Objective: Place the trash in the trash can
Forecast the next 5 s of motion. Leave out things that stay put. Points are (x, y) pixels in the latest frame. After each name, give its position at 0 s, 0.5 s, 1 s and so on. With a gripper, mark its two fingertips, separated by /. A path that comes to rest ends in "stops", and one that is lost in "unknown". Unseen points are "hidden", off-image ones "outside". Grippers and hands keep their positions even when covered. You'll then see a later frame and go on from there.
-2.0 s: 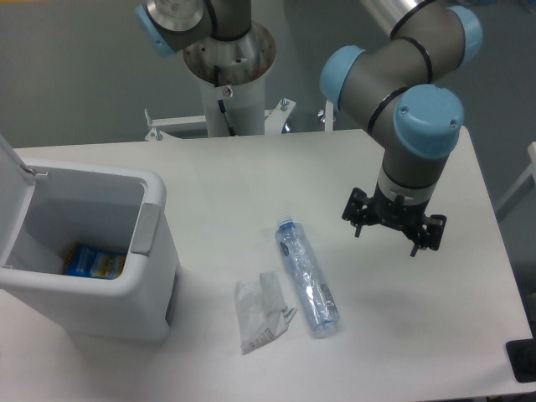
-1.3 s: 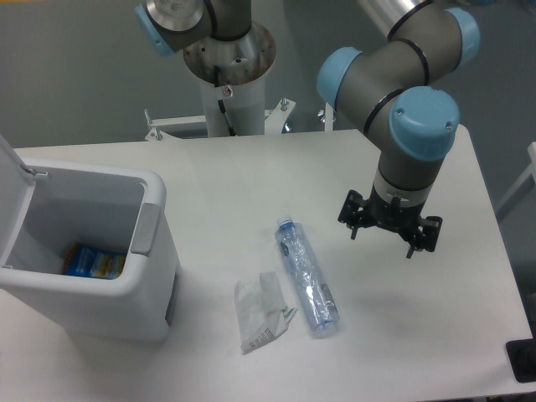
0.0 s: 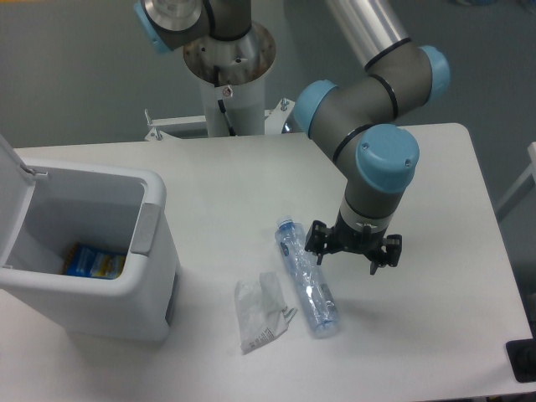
clear plastic bottle: (307, 278) (307, 278) (307, 278) (307, 278) (307, 278) (307, 278) (307, 278) (312, 282) (311, 282) (273, 262) (219, 237)
gripper: (369, 270)/(320, 260) (361, 288)/(312, 285) (353, 308)/(305, 310) (354, 306)/(307, 308) (349, 308)/(303, 311) (346, 314)/(309, 318) (335, 319)/(312, 321) (341, 325)/(317, 328) (346, 331)/(318, 333) (317, 305)/(283, 303) (240, 276)/(201, 262)

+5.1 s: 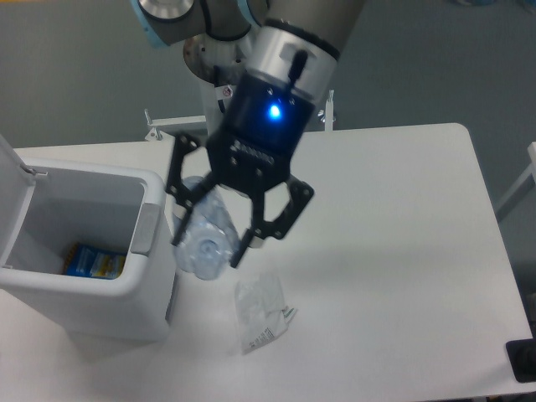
clear plastic bottle: (201, 229) (112, 208) (49, 232) (42, 247) (32, 252) (47, 243) (69, 232) (74, 229) stops
gripper: (225, 266)/(184, 250) (125, 237)/(80, 210) (57, 268)/(13, 238) (50, 294)/(9, 265) (34, 294)/outside (40, 281)/outside (98, 305)/(28, 261) (276, 341)/(210, 322) (304, 316)/(252, 314) (294, 314)/(244, 314) (292, 304)/(245, 303)

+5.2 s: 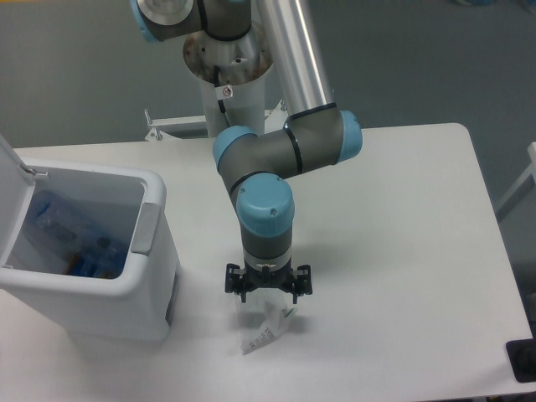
white plastic wrapper: (262, 312) (260, 314) (257, 317) (262, 329) (260, 333) (221, 299) hidden hidden hidden hidden hidden
gripper: (292, 298)/(246, 297) (288, 297)/(254, 296) (271, 299)/(271, 299) (266, 314)/(266, 314) (291, 319)/(291, 319) (233, 269)/(233, 269) (88, 208)/(88, 208) (96, 221)/(63, 207) (125, 232)/(60, 203) (277, 298)/(211, 283) (381, 285)/(324, 278)

